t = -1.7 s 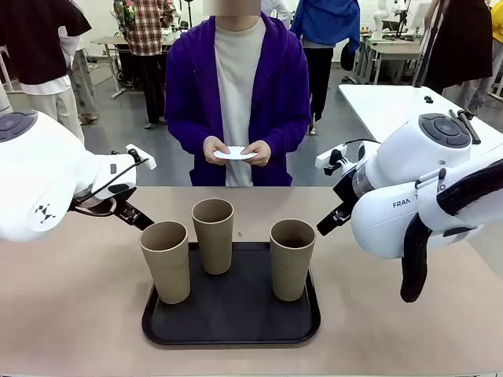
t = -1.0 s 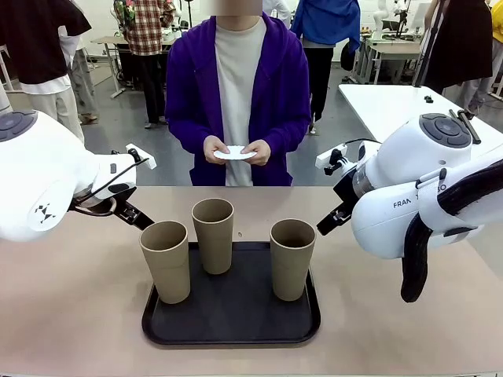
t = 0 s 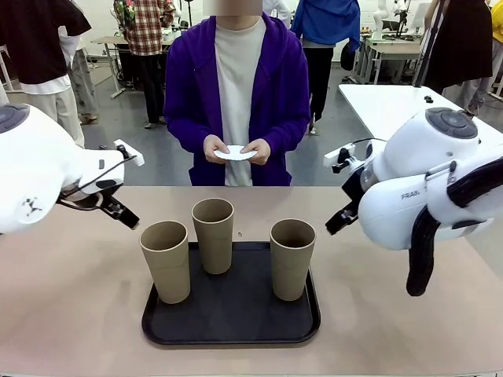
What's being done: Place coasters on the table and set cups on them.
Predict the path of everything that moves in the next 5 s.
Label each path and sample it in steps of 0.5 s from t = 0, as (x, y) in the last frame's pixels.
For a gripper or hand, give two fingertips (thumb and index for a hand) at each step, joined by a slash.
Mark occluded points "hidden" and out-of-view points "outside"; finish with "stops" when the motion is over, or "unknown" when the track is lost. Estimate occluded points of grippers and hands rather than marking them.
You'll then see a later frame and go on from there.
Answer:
white scalloped paper coaster: (231, 153) (232, 153) (233, 154) (233, 154) (233, 155) (233, 155) (233, 155) (234, 155) (229, 168) (252, 212) (251, 214)
hand on the left: (229, 152)/(226, 159) (230, 152)/(227, 160) (230, 153)/(227, 160) (229, 154)/(226, 161) (229, 154)/(226, 161) (228, 154)/(226, 161) (225, 155)/(222, 161) (222, 156)/(219, 160) (218, 170)/(222, 174) (241, 211)/(245, 218) (237, 185)/(236, 193)
hand on the right: (241, 152)/(246, 159) (242, 151)/(247, 159) (243, 151)/(248, 159) (244, 152)/(248, 160) (244, 153)/(248, 160) (244, 153)/(248, 160) (246, 152)/(246, 159) (248, 152)/(244, 159) (249, 149)/(241, 156) (253, 147)/(247, 154) (248, 151)/(243, 158)
robot's left gripper: (133, 227)/(108, 209) (91, 243)/(65, 227) (14, 243)/outside (30, 245)/(5, 229) (12, 212)/(18, 228) outside outside outside outside stops
robot's right gripper: (360, 214)/(333, 230) (411, 219)/(381, 239) (458, 235)/(423, 266) (449, 233)/(415, 263) (457, 240)/(432, 234) outside outside outside stops

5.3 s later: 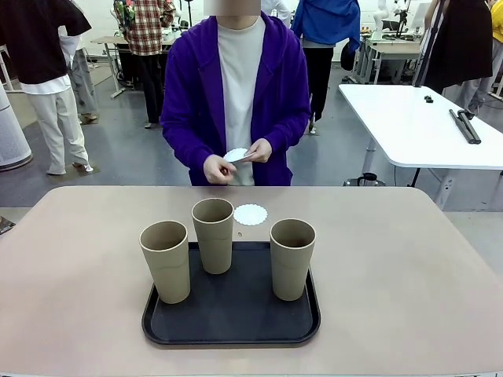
white scalloped paper coaster: (238, 156) (221, 161) (215, 164) (220, 162) (228, 162) (233, 162) stops
hand on the left: (235, 170)/(231, 177) (215, 162)/(213, 169) (211, 166)/(208, 172) (215, 164)/(212, 170) (222, 163)/(219, 169) (226, 163)/(222, 169) stops
hand on the right: (245, 154)/(240, 161) (228, 160)/(225, 167) (222, 163)/(219, 170) (226, 161)/(224, 169) (235, 161)/(233, 168) (240, 161)/(238, 167) stops
robot's right gripper: outside outside outside outside outside outside (495, 199)/(498, 191) (409, 173)/(402, 197) (395, 171)/(389, 192) (387, 170)/(382, 186) (364, 176)/(373, 197)

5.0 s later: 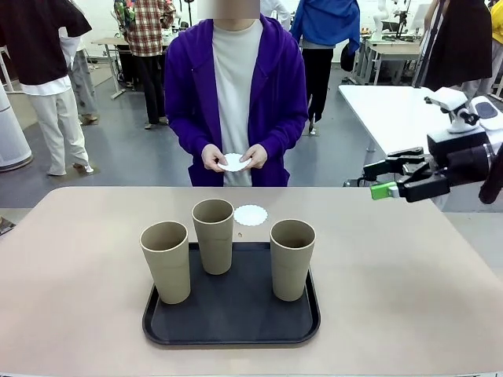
white scalloped paper coaster: (234, 163) (234, 163) (234, 163) (234, 163) (231, 163) (225, 165) (224, 165) (231, 163) (234, 162) stops
hand on the left: (227, 163)/(224, 170) (227, 164)/(224, 170) (227, 165)/(224, 170) (227, 165)/(223, 170) (224, 165)/(221, 170) (218, 166)/(216, 172) (217, 166)/(215, 172) (222, 163)/(221, 170) (225, 161)/(223, 167) stops
hand on the right: (240, 160)/(242, 167) (240, 161)/(242, 167) (241, 162)/(243, 168) (241, 162)/(242, 168) (238, 161)/(240, 168) (232, 162)/(234, 169) (230, 163)/(233, 170) (237, 161)/(239, 168) (240, 159)/(243, 166) stops
robot's right gripper: (364, 176)/(373, 197) (361, 204)/(377, 233) (359, 213)/(365, 239) (360, 213)/(366, 239) (348, 232)/(359, 258) (330, 241)/(342, 267) (309, 242)/(320, 267) (301, 248)/(312, 273) (291, 257)/(303, 282) (277, 259)/(289, 284) (273, 270)/(275, 273)

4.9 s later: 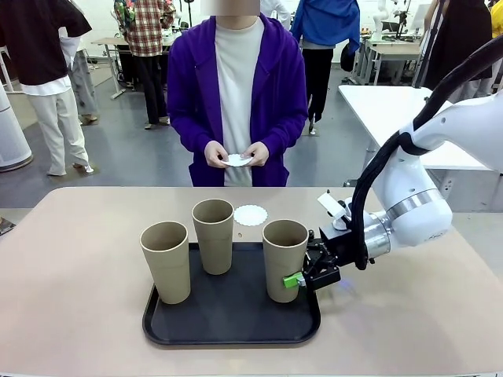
tall beige cup: (284, 260) (287, 250) (291, 190) (285, 173) (282, 166) (265, 146) (254, 138) (255, 142) (255, 151) (254, 162) (251, 172)
robot's right gripper: (273, 268)/(275, 275) (277, 243)/(284, 266) (280, 185)/(285, 209) (276, 178)/(281, 203) (269, 156)/(269, 175) (251, 138)/(244, 148) (255, 142)/(247, 152) (254, 146)/(247, 156) (255, 150)/(248, 161) (256, 172)/(252, 183) (249, 175)/(246, 188)

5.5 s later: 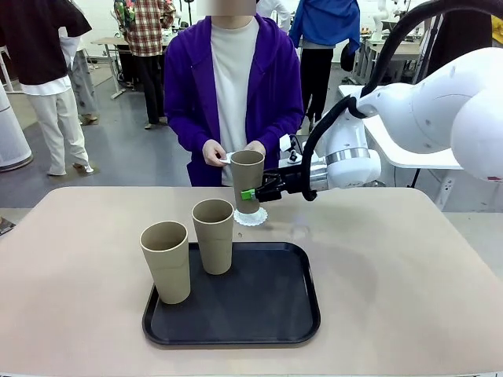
robot's right gripper: (245, 183)/(242, 195) (246, 183)/(242, 194) (247, 183)/(243, 195) (248, 186)/(245, 197) (248, 189)/(244, 200) (249, 190)/(245, 201) (253, 192)/(249, 205) (257, 195)/(254, 209) (275, 192)/(270, 208) (322, 170)/(309, 185) (339, 155)/(316, 169)

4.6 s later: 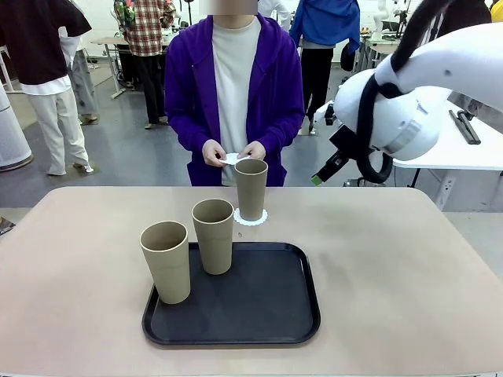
robot's right gripper: (330, 166)/(315, 181) (335, 155)/(312, 170) (329, 157)/(306, 173) (330, 156)/(307, 172) (330, 156)/(307, 172) (383, 153)/(353, 163) (450, 181)/(413, 187) (452, 184)/(415, 190) (482, 197)/(452, 176) (491, 175)/(484, 139) (466, 205)/(475, 172)

